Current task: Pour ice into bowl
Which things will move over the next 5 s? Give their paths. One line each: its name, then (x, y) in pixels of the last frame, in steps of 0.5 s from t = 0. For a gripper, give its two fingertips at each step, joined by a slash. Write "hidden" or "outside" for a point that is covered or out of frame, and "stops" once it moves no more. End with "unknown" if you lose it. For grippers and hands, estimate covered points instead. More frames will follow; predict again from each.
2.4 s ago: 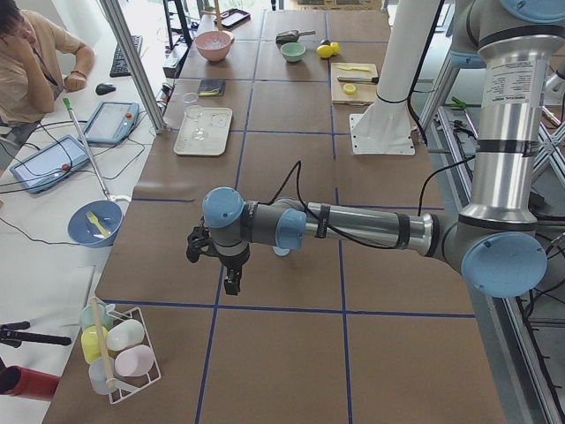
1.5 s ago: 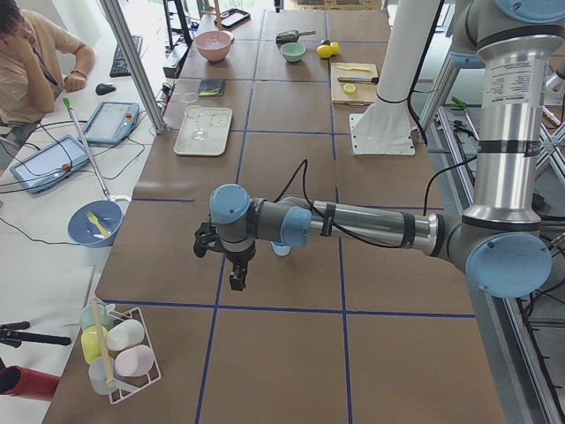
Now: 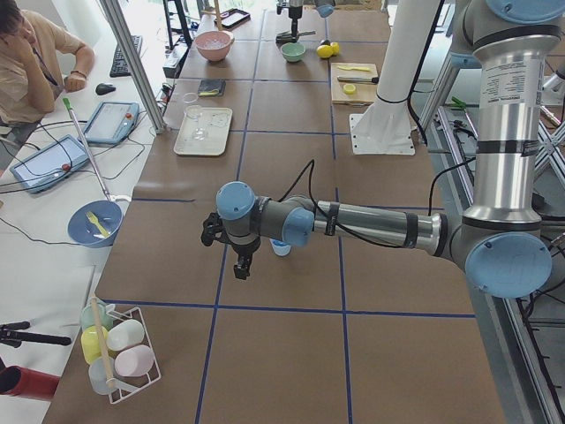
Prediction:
green bowl: (293, 52) (293, 52) (292, 52) (290, 54) (291, 71) (295, 97) (300, 121) (299, 130) (298, 140) stops
robot's left gripper: (246, 274)/(255, 247) (248, 274)/(257, 246) (248, 274)/(257, 247) (250, 276)/(259, 248) (249, 274)/(258, 246) (242, 258)/(256, 234) (241, 248)/(259, 226) (239, 247)/(258, 227) (240, 248)/(259, 228) (247, 245)/(262, 224) (270, 245)/(278, 222)
robot's right gripper: (294, 45)/(294, 39) (296, 52)/(296, 45) (292, 54)/(292, 52) (291, 53)/(291, 53) (290, 74)/(291, 74) (301, 104)/(301, 103) (304, 124)/(304, 123) (302, 136)/(303, 136) (301, 139)/(302, 138) (291, 126)/(297, 121) (279, 101)/(287, 97)

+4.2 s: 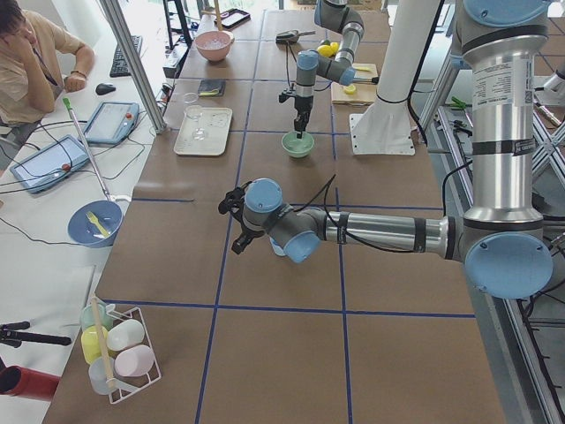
light blue cup: (282, 241) (282, 241) (282, 241) (282, 241) (282, 241) (282, 241) (281, 241) (281, 240) (281, 239) (281, 239) (280, 221)
robot's left gripper: (241, 249)/(260, 229) (256, 244)/(267, 221) (274, 247)/(282, 223) (280, 247)/(285, 223) (285, 247)/(290, 225) (291, 254)/(294, 233) (287, 254)/(289, 234) (284, 250)/(286, 230) (280, 254)/(281, 233) (276, 253)/(277, 232) (271, 250)/(272, 234)
robot's right gripper: (299, 139)/(302, 135) (284, 113)/(292, 108) (279, 100)/(286, 96) stops

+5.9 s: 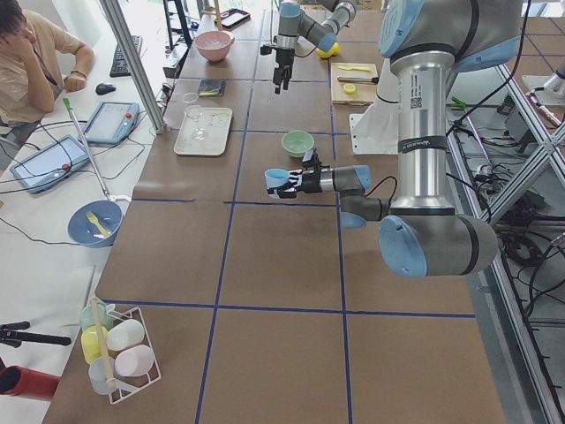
light blue cup: (277, 183) (291, 161) (295, 151) (296, 145) (295, 147) (295, 147) (295, 144) (295, 142) (293, 144) (289, 152) (285, 160)
robot's left gripper: (267, 193)/(271, 183) (282, 163)/(288, 158) (286, 159)/(292, 156) (286, 146)/(293, 149) (286, 143)/(292, 151) (286, 143)/(293, 155) (287, 139)/(293, 153) (286, 134)/(292, 148) (285, 135)/(290, 150) (282, 138)/(289, 151) (277, 162)/(284, 162)

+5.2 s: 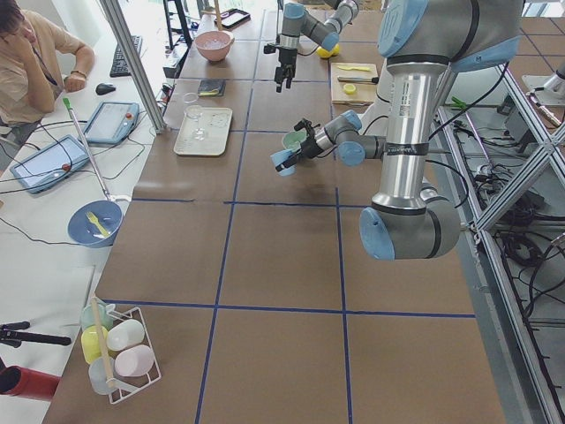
light blue cup: (283, 163) (282, 174) (280, 194) (277, 214) (275, 233) (275, 235) (275, 238) (275, 239) stops
robot's left gripper: (276, 170)/(281, 166) (278, 185)/(280, 176) (276, 198)/(275, 188) (273, 222)/(271, 207) (270, 247)/(268, 230) (269, 249)/(268, 233) (269, 251)/(268, 235) (269, 251)/(268, 236) (272, 250)/(271, 229) (281, 262)/(284, 244) (291, 257)/(297, 240)

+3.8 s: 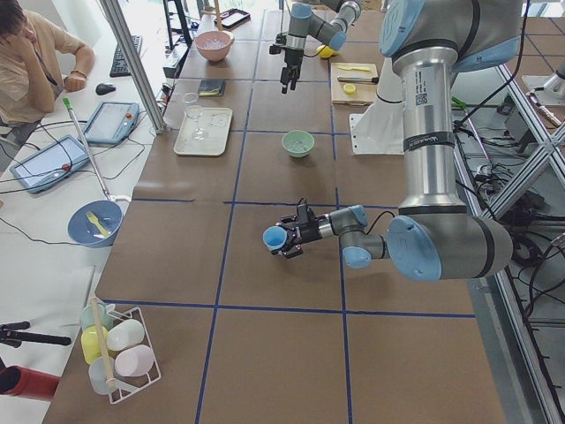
green bowl: (298, 143) (298, 143) (298, 143) (298, 143) (298, 143) (298, 143) (298, 143) (298, 143) (298, 140) (297, 128) (291, 98)
robot's left gripper: (270, 252)/(269, 232) (276, 257)/(277, 237) (288, 260)/(292, 242) (295, 256)/(302, 239) (299, 257)/(310, 241) (297, 268)/(312, 251) (295, 277)/(313, 260) (290, 283)/(309, 266) (289, 284)/(308, 267) (289, 285)/(308, 267) (292, 295)/(310, 276)
robot's right gripper: (284, 95)/(292, 92) (284, 96)/(292, 92) (284, 95)/(292, 92) (284, 95)/(292, 92) (284, 96)/(292, 92) (289, 100)/(297, 97) (295, 121)/(302, 115) (294, 138)/(300, 130) (299, 141)/(302, 136) (302, 126)/(302, 126) (290, 89)/(290, 88)

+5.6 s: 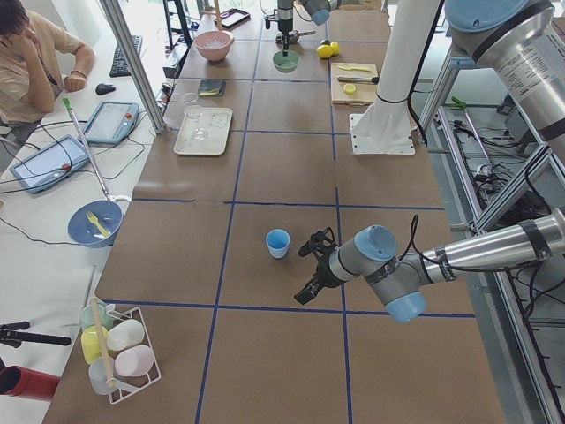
robot's left gripper: (297, 299)/(314, 280) (295, 295)/(313, 277) (295, 294)/(312, 276) (294, 294)/(312, 276) (295, 296)/(313, 277) (294, 310)/(308, 285) (281, 305)/(290, 275) (276, 280)/(282, 249) (289, 304)/(292, 272) (299, 315)/(300, 282) (285, 312)/(287, 279)
robot's right gripper: (285, 59)/(285, 59) (289, 52)/(289, 52) (288, 56)/(288, 55) (288, 57)/(288, 56) (286, 47)/(286, 42) (280, 25)/(280, 19) (286, 13)/(285, 7) stops

